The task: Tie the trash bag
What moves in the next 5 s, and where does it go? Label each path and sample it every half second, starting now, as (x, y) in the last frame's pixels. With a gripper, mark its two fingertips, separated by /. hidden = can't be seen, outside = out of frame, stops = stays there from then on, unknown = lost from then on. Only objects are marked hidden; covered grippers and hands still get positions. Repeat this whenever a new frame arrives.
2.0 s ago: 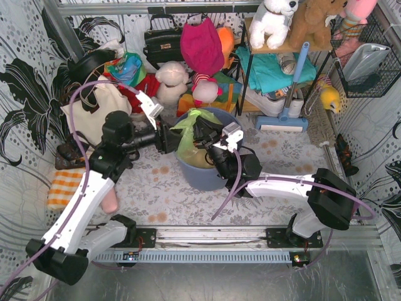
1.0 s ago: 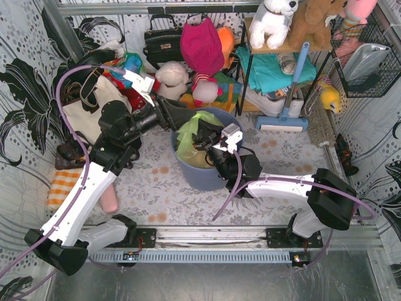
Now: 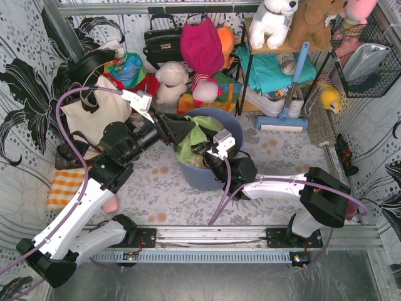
robot's left gripper: (188, 118)/(197, 125) (187, 119)/(195, 125) (176, 124)/(184, 128) (183, 101)/(192, 104) (190, 108)/(196, 109) (194, 107)/(194, 107) (195, 100)/(195, 100) (199, 100)/(199, 100) (200, 101)/(200, 101) (201, 102)/(201, 102) (185, 96)/(197, 100)
robot's right gripper: (187, 116)/(187, 116) (188, 116)/(188, 116) (191, 111)/(191, 111) (190, 111)/(190, 111) (190, 111)/(190, 111) (190, 111)/(191, 111) (200, 121)/(205, 118) (213, 127)/(223, 120) (197, 111)/(206, 106) (200, 108)/(200, 108) (200, 106)/(200, 106)

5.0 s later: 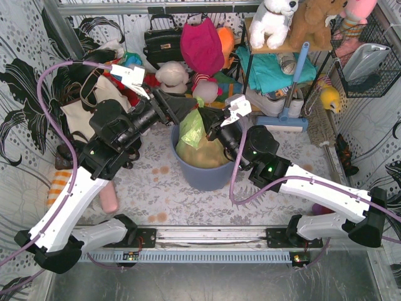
robot's left gripper: (185, 96)/(197, 100) (197, 104)/(207, 105) (204, 93)/(207, 93) (206, 92)/(206, 92) (203, 91)/(203, 91) (203, 91)/(203, 91) (204, 92)/(204, 92) (201, 90)/(201, 90) (199, 82)/(199, 82) (202, 89)/(202, 89) (195, 104)/(195, 104)
robot's right gripper: (200, 106)/(200, 106) (200, 107)/(200, 107) (199, 107)/(199, 107) (196, 114)/(205, 108) (201, 128)/(211, 125) (188, 132)/(196, 133) (187, 133)/(188, 134) (200, 133)/(200, 133) (195, 139)/(195, 139) (203, 144)/(204, 143) (212, 143)/(227, 132)

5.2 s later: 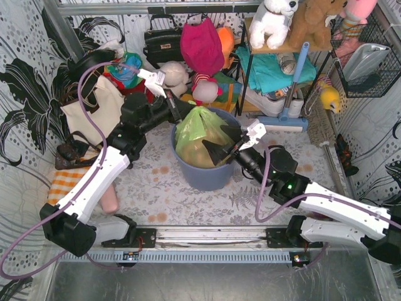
robot's left gripper: (195, 105)/(195, 105) (195, 108)/(195, 108) (195, 109)/(195, 109) (195, 109)/(195, 109) (194, 95)/(194, 95) (195, 101)/(195, 101) (195, 108)/(195, 108) (193, 109)/(193, 109) (194, 106)/(194, 106) (194, 98)/(194, 98) (196, 93)/(196, 93)
robot's right gripper: (204, 139)/(220, 126) (189, 128)/(205, 113) (194, 120)/(203, 112) (198, 116)/(198, 116) (202, 112)/(202, 112) (220, 131)/(220, 131) (197, 134)/(213, 118) (188, 114)/(201, 105) (199, 108)/(199, 108) (208, 126)/(208, 126) (201, 149)/(201, 149)

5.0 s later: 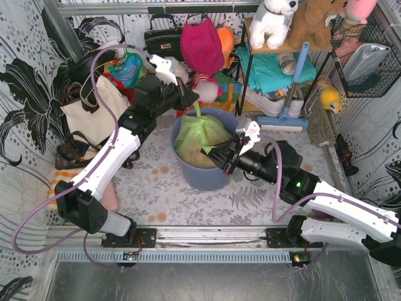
robot's left gripper: (196, 93)/(196, 93) (199, 88)/(199, 88) (203, 96)/(203, 96) (216, 112)/(216, 112) (217, 117)/(217, 117) (217, 114)/(217, 114) (211, 96)/(211, 96) (206, 93)/(206, 93) (204, 100)/(204, 100) (210, 89)/(210, 89) (214, 94)/(214, 94)
robot's right gripper: (202, 149)/(202, 149) (201, 173)/(201, 173) (213, 183)/(219, 164) (213, 171)/(222, 145) (198, 160)/(203, 144) (196, 156)/(196, 156) (202, 163)/(202, 163) (201, 160)/(201, 160) (203, 175)/(203, 175) (199, 140)/(199, 140) (198, 114)/(198, 114)

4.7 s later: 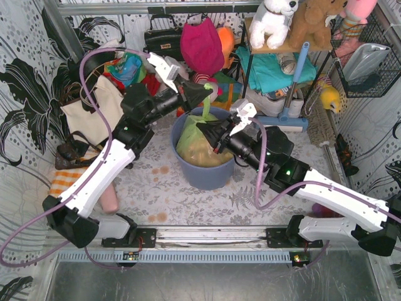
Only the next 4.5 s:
robot's left gripper: (211, 87)/(211, 87) (215, 96)/(215, 96) (210, 89)/(218, 100) (184, 74)/(200, 86) (140, 97)/(165, 98) (117, 140)/(138, 131) (113, 159)/(132, 149) (126, 144)/(146, 140) stops
robot's right gripper: (198, 123)/(198, 123) (201, 110)/(201, 110) (195, 111)/(203, 104) (210, 99)/(232, 85) (245, 94)/(271, 88) (279, 135)/(302, 137) (288, 149)/(309, 154) (280, 145)/(301, 147) stops

